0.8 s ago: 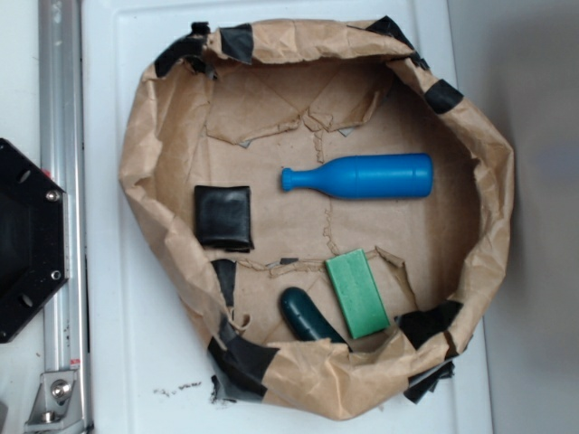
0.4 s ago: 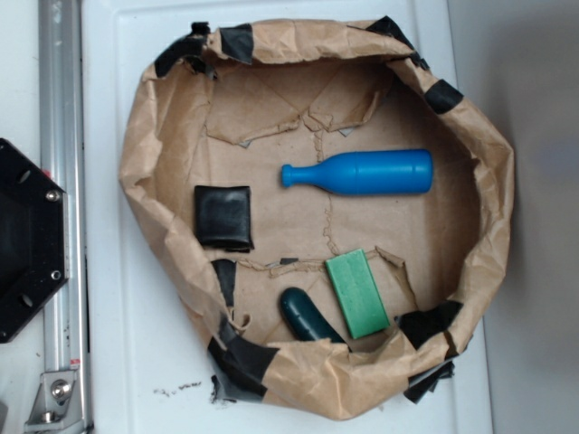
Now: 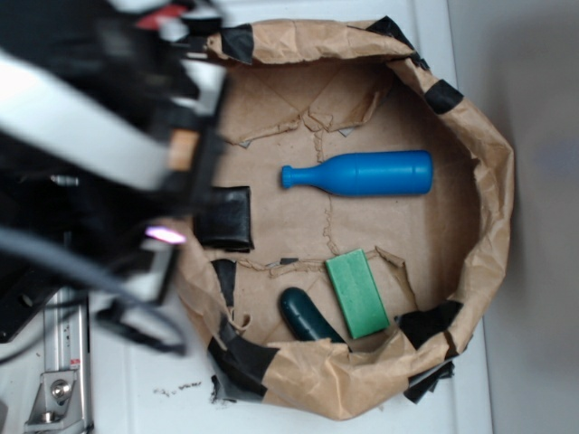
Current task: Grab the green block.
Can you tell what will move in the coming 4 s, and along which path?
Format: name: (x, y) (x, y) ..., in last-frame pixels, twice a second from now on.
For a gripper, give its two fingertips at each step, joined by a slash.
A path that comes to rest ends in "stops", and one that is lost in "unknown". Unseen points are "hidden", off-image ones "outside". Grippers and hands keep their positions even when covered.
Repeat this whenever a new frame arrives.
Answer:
green block: (356, 294) (356, 294) (356, 294) (356, 294) hidden hidden hidden hidden (348, 210)
dark green toy cucumber: (313, 324) (317, 328) (321, 332) (324, 338) (322, 353) (319, 363) hidden hidden (301, 230)
black robot gripper: (149, 249)/(181, 145) (201, 271)/(234, 180) (253, 294)/(288, 216) (296, 316)/(333, 247) (308, 334)/(349, 260) (319, 348)/(364, 274) (326, 344)/(366, 285) (311, 317)/(342, 260) (303, 253)/(330, 181)

